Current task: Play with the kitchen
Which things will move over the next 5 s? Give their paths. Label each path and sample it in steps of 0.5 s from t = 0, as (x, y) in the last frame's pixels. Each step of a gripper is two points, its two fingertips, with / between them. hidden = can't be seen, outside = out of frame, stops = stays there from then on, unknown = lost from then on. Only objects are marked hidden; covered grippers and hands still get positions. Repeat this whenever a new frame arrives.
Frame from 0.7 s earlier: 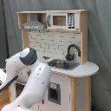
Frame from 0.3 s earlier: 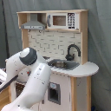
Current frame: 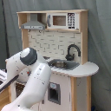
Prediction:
robot gripper: (5, 70)/(13, 75) (6, 70)/(15, 73) (7, 69)/(17, 72) (8, 69)/(17, 71) (9, 68)/(16, 70) (10, 68)/(14, 70) (10, 67)/(14, 70) (10, 67)/(14, 70) (11, 67)/(14, 71) stops

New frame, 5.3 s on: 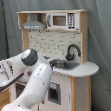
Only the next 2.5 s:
robot gripper: (11, 66)/(13, 71) (11, 66)/(13, 72) (10, 66)/(11, 73) (7, 66)/(9, 74) (5, 66)/(7, 75) (4, 68)/(5, 77)

